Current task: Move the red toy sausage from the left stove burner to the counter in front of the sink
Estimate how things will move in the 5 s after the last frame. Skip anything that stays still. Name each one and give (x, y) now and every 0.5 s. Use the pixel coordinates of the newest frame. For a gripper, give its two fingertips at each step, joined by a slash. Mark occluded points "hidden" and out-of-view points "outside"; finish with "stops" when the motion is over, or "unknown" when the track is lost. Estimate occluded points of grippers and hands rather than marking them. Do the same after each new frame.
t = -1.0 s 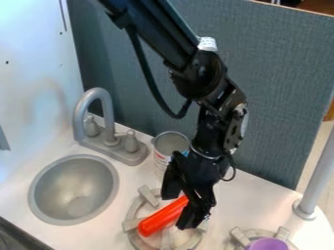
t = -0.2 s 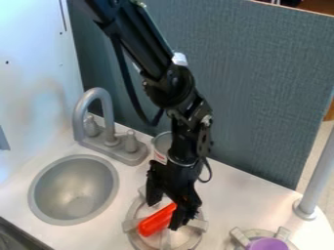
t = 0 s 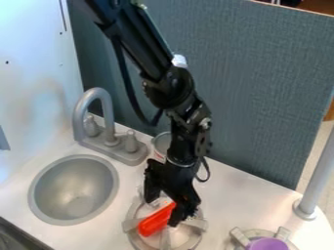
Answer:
red toy sausage: (166, 214) (166, 214) (166, 214) (151, 218) (125, 216) (103, 218) (92, 224) (91, 223) (89, 230) (106, 231) (105, 232)
black robot gripper: (150, 200)/(172, 224) (155, 203)/(177, 227) (161, 210)/(174, 224) (144, 214)/(162, 226) (116, 213)/(138, 221) (94, 217)/(115, 223) (82, 223)/(103, 230) (81, 222)/(101, 228) (75, 219)/(107, 229) (79, 203)/(112, 214) (124, 196)/(156, 217)

